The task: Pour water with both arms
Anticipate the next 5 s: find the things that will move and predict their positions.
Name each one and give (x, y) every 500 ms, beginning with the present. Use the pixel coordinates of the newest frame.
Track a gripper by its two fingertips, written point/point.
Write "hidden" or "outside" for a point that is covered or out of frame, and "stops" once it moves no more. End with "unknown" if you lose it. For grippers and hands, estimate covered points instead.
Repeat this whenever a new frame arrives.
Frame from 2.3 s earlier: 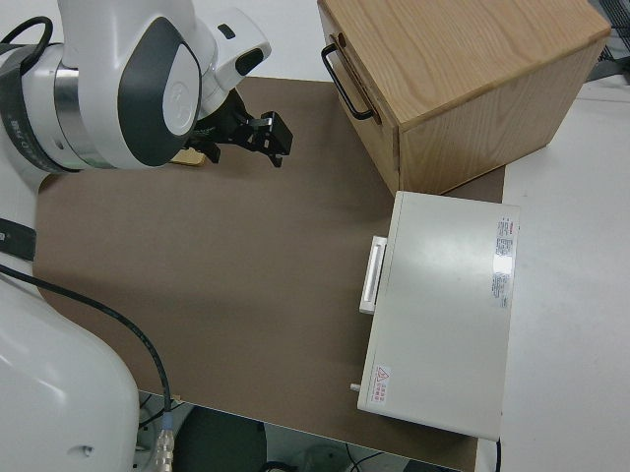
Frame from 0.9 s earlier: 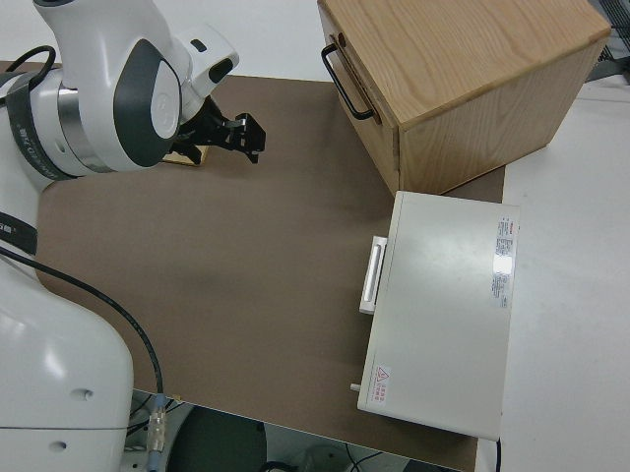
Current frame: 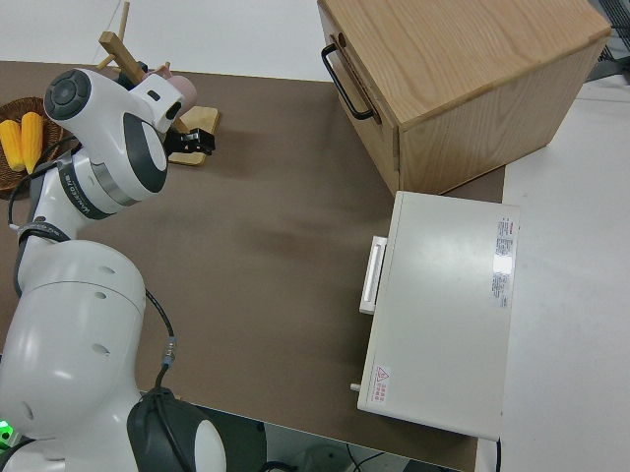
pink mug: (177, 91) (177, 91) (177, 92) (179, 92) (180, 92) (183, 92) (190, 88) (201, 84) (213, 80) (233, 118) (241, 157)
robot's right gripper: (208, 152)/(168, 157) (189, 116)/(154, 127) (193, 95)/(163, 106) (185, 98)/(180, 100) (185, 92)/(184, 93) (190, 88)/(189, 89) (196, 82)/(194, 84) (205, 73)/(203, 74) (222, 70)/(220, 71) (252, 95)/(250, 96) (268, 156)/(266, 156)

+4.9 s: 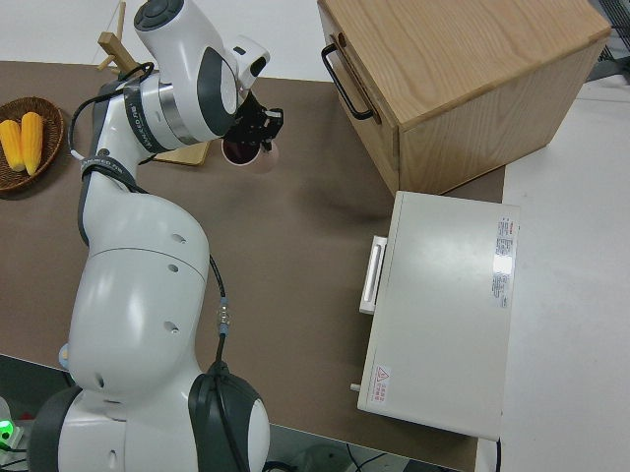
pink mug: (250, 151) (186, 192) (145, 205) (109, 210) (97, 212) (91, 212) (85, 212) stops
robot's left gripper: outside outside outside outside outside outside outside outside outside outside (19, 215)/outside
robot's right gripper: (269, 148)/(266, 149) (210, 201)/(208, 201) (147, 223)/(145, 222) (116, 225)/(115, 224) (96, 218)/(94, 216) (94, 224)/(91, 222) (92, 218)/(71, 196) (94, 177)/(68, 144) (163, 163)/(126, 142) (267, 152)/(218, 146) (299, 151)/(245, 148)

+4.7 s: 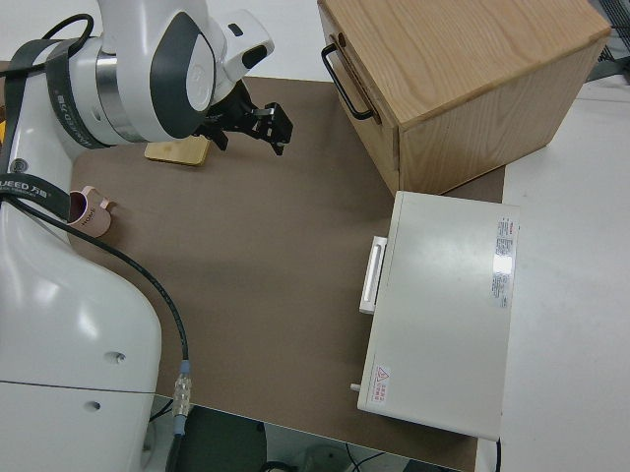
robot's left gripper: (8, 201)/outside (29, 224)/(7, 222) (44, 237)/(22, 234) (50, 245)/(28, 242) (53, 244)/(31, 241) (50, 240)/(27, 237) (49, 245)/(25, 241) (49, 262)/(24, 257) (45, 261)/(20, 257) (37, 256)/(12, 251) (35, 256)/(9, 252)
robot's right gripper: (280, 150)/(228, 147) (310, 154)/(254, 150) (293, 153)/(237, 152) stops

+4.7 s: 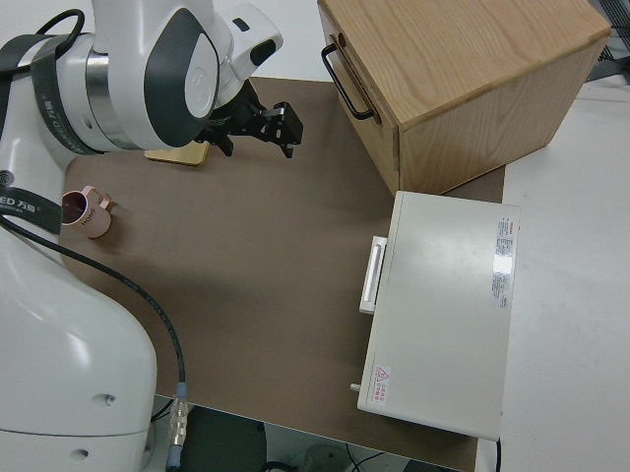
robot's left gripper: (36, 255)/(11, 251) (35, 257)/(9, 253) (41, 253)/(15, 249) (46, 248)/(21, 246) (47, 251)/(22, 250) (31, 222)/(6, 225) outside outside outside outside outside

